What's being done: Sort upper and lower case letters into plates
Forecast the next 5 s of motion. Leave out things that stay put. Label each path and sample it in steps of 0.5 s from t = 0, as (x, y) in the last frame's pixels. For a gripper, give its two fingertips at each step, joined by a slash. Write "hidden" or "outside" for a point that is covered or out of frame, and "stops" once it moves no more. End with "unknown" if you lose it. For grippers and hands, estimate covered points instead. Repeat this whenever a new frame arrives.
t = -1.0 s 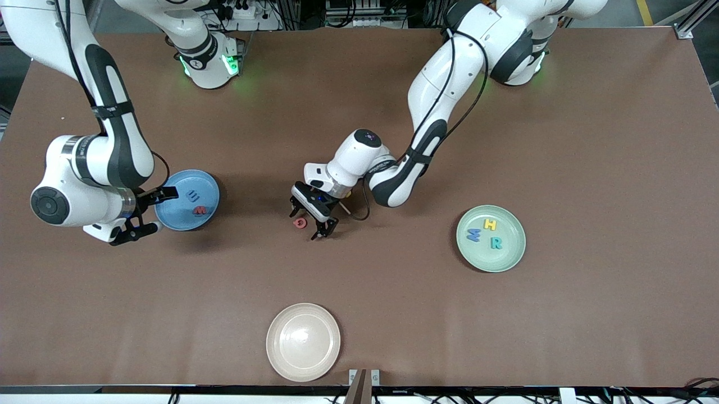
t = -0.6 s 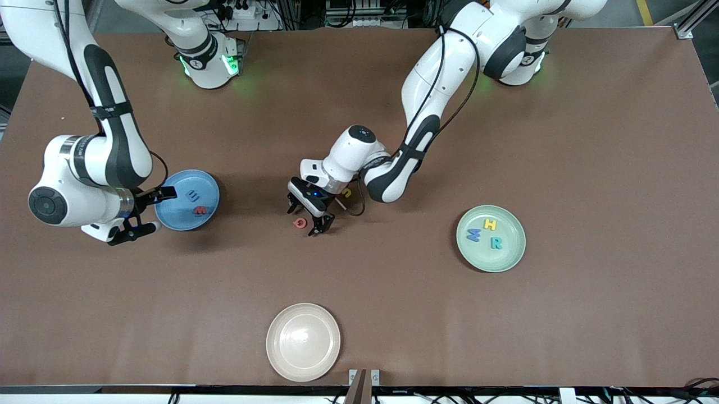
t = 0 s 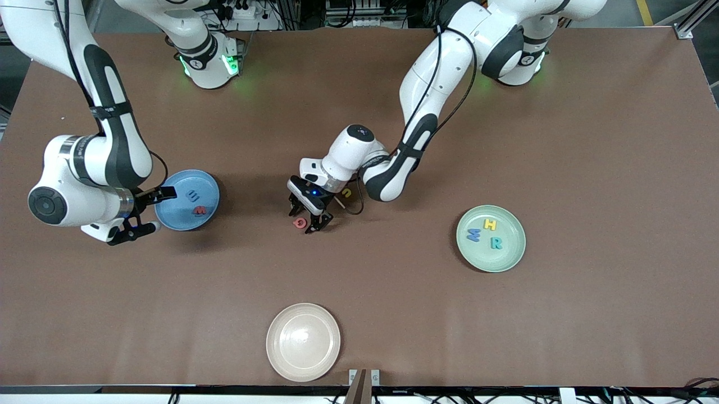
red letter Q: (300, 223) (311, 233) (323, 244) (335, 254) (412, 252) (475, 243) (488, 244) stops
robot's left gripper: (290, 216)/(305, 232) (294, 222)/(301, 230) (297, 231)/(305, 239) (328, 253)/(337, 260) (404, 254)/(414, 260) (469, 244)/(479, 251) (485, 245)/(495, 252) (488, 242)/(505, 255) (490, 240)/(517, 258) (505, 244)/(537, 257) (528, 228)/(567, 237)
robot's right gripper: (145, 204)/(173, 194) (145, 204)/(173, 194) (146, 209)/(175, 198) (201, 208)/(232, 198) (275, 183)/(308, 182) (321, 171)/(350, 179) (338, 175)/(357, 189) (342, 181)/(358, 193) (341, 184)/(355, 195) stops

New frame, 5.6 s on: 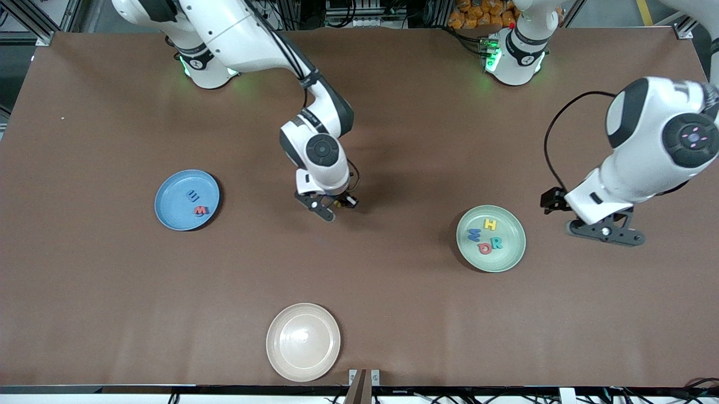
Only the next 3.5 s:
small yellow lowercase letter: (336, 203) hidden hidden (190, 200) stops
robot's left gripper: (547, 212)/(588, 220) (599, 188)/(644, 188) (638, 172)/(685, 168) (641, 161)/(689, 158) (623, 151)/(672, 149) (624, 148)/(672, 145) (622, 146)/(670, 144) (584, 144)/(630, 147)
robot's right gripper: (337, 199)/(343, 203) (265, 197)/(274, 199) (194, 194)/(203, 193) (172, 196)/(189, 192) (135, 200)/(168, 191) (84, 191)/(123, 180) (42, 164)/(87, 159) (42, 156)/(91, 155)

